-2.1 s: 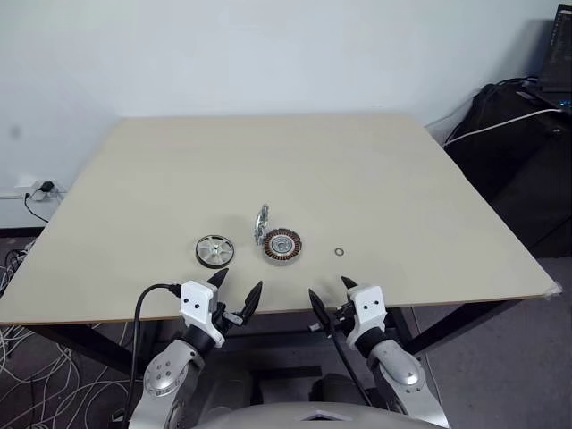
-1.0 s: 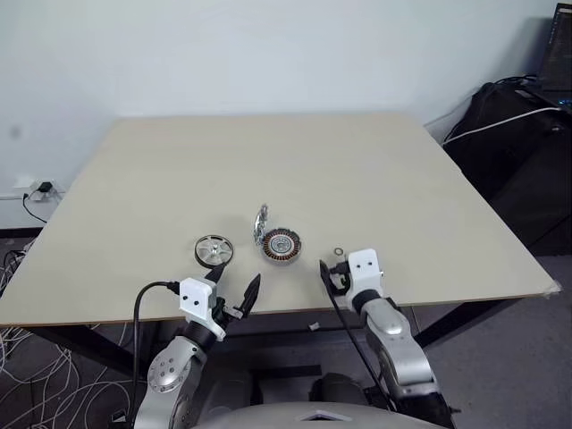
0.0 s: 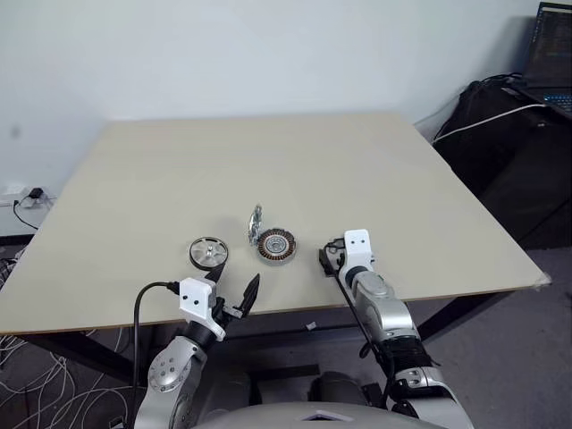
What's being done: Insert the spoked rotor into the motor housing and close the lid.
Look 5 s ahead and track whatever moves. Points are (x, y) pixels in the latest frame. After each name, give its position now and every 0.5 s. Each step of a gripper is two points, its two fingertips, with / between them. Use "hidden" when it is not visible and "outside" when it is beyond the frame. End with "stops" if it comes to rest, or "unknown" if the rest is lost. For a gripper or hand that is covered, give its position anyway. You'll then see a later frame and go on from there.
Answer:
right gripper: (320, 250)/(351, 248) (329, 250)/(337, 249) (319, 246)/(327, 245) (280, 242)/(288, 239) (272, 244)/(280, 241) (268, 242)/(282, 237) (262, 231)/(283, 222) (271, 238)/(279, 234) (273, 242)/(279, 239) (275, 242)/(281, 239) (292, 250)/(297, 247)

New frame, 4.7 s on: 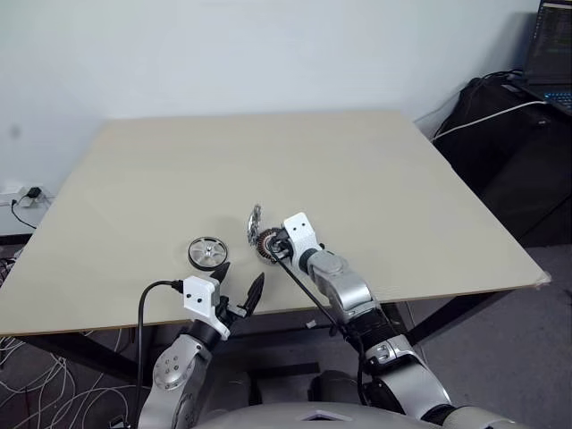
spoked metal rotor: (208, 253) (209, 253) (209, 252) (211, 251) (213, 251) (210, 253) (204, 255) (228, 237) (274, 230) (277, 236) (278, 242)
left gripper: (230, 262)/(264, 273) (210, 270)/(239, 269) (191, 278)/(215, 265) (189, 273)/(207, 259) (198, 265)/(212, 250) (201, 263)/(211, 249) (197, 266)/(203, 257) (219, 248)/(223, 242) (262, 239)/(267, 233) (266, 243)/(271, 237) (268, 248)/(273, 242)
right gripper: (276, 241)/(282, 239) (302, 256)/(308, 253) (327, 271)/(334, 268) (330, 275)/(337, 272) (327, 276)/(333, 273) stops

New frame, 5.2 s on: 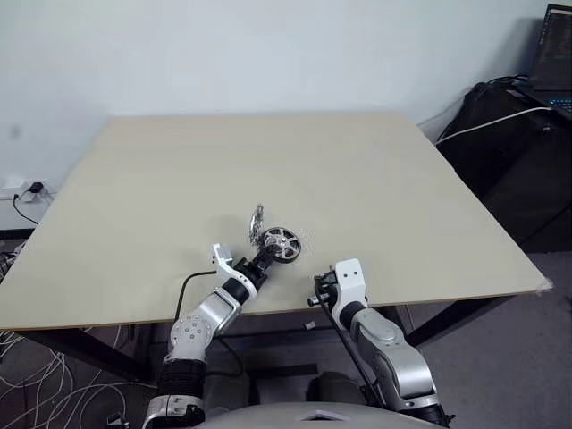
left gripper: (271, 250)/(276, 244) (265, 249)/(270, 243) (266, 247)/(271, 240) (270, 246)/(275, 239) (271, 247)/(277, 238) (269, 244)/(277, 231) (269, 244)/(275, 237) (266, 251)/(272, 246) (263, 261)/(268, 256) (260, 270)/(264, 265) (256, 271)/(260, 267)
right gripper: (326, 278)/(333, 275) (326, 278)/(333, 275) (326, 278)/(333, 275) (326, 278)/(333, 275) (326, 278)/(333, 275) (326, 278)/(333, 275) (325, 276)/(332, 273) (312, 265)/(318, 262) (295, 250)/(301, 247) (278, 236)/(283, 232) (276, 242)/(282, 238)

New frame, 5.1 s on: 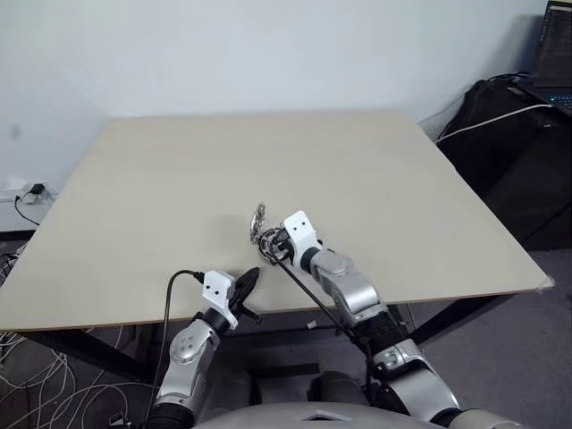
round metal motor lid: (257, 223) (257, 223) (258, 223) (260, 222) (264, 220) (267, 217) (269, 216) (269, 216) (270, 216) (267, 219) (265, 219)
left gripper: (256, 271)/(259, 267) (258, 270)/(262, 266) (260, 271)/(263, 267) (261, 272)/(264, 268) (262, 271)/(266, 268) (264, 271)/(268, 267) (265, 271)/(269, 268) (266, 271)/(270, 268) (267, 271)/(271, 267) stops
right gripper: (276, 243)/(282, 240) (290, 255)/(297, 240) (283, 262)/(294, 233) (284, 262)/(293, 232) (286, 259)/(294, 233) (287, 256)/(294, 235) (288, 255)/(294, 234) (284, 255)/(290, 233) (282, 256)/(286, 232) (282, 255)/(288, 232) (284, 274)/(293, 231)

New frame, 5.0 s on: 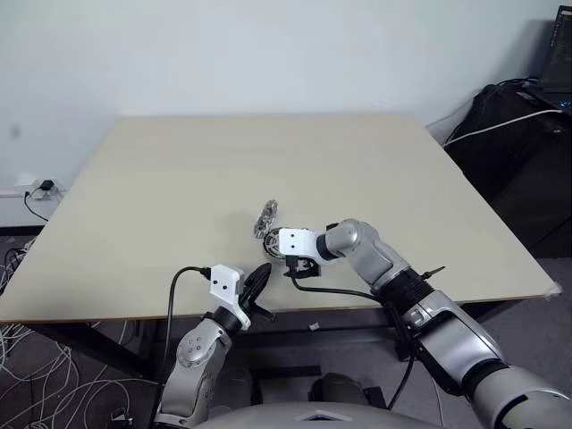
spoked metal rotor: (282, 244) (281, 244) (281, 244) (282, 243) (283, 244) (286, 247) (287, 247) (286, 247) (287, 248) (289, 248) (299, 247)
motor housing with copper coils: (282, 247) (281, 247) (281, 246) (282, 246) (283, 247) (286, 250) (287, 250) (286, 250) (287, 250) (289, 251) (298, 250)
round metal motor lid: (265, 219) (265, 219) (266, 218) (269, 217) (270, 218) (274, 220) (274, 220) (274, 220) (273, 221) (281, 222) (303, 222)
right gripper: (284, 274)/(293, 231) (288, 278)/(297, 232) (287, 270)/(294, 232) (286, 256)/(292, 233) (289, 258)/(295, 237) (297, 265)/(302, 247) (288, 264)/(295, 240) (284, 273)/(292, 236) (283, 263)/(290, 237) (284, 259)/(292, 238) (291, 257)/(301, 236)

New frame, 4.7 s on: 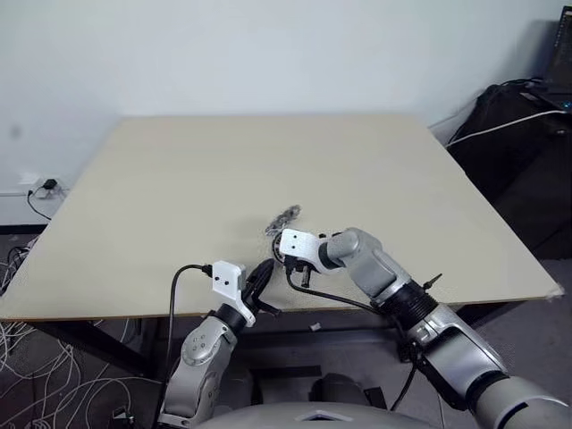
spoked metal rotor: (290, 248) (305, 246) (306, 248) (290, 256) (282, 259) (285, 259) (287, 260) (289, 260) (290, 260) (294, 258) (304, 262)
motor housing with copper coils: (290, 250) (303, 250) (304, 253) (289, 259) (282, 262) (285, 262) (287, 263) (289, 263) (290, 263) (293, 261) (303, 264)
round metal motor lid: (282, 221) (317, 222) (330, 225) (307, 230) (295, 231) (301, 233) (304, 233) (306, 233) (307, 233) (315, 236) (329, 241)
left gripper: (270, 262)/(273, 258) (269, 266)/(273, 263) (267, 269)/(271, 266) (266, 271)/(270, 267) (267, 273)/(271, 269) (269, 275)/(273, 272) (266, 273)/(270, 270) (266, 273)/(269, 269) (266, 272)/(270, 268) (268, 271)/(272, 268) (270, 269)/(274, 266)
right gripper: (285, 258)/(293, 237) (295, 256)/(307, 236) (292, 257)/(304, 238) (278, 264)/(289, 247) (271, 275)/(282, 252) (279, 289)/(290, 247) (301, 277)/(299, 249) (308, 268)/(302, 252) (313, 260)/(306, 249) (317, 251)/(312, 240) (329, 249)/(325, 239)

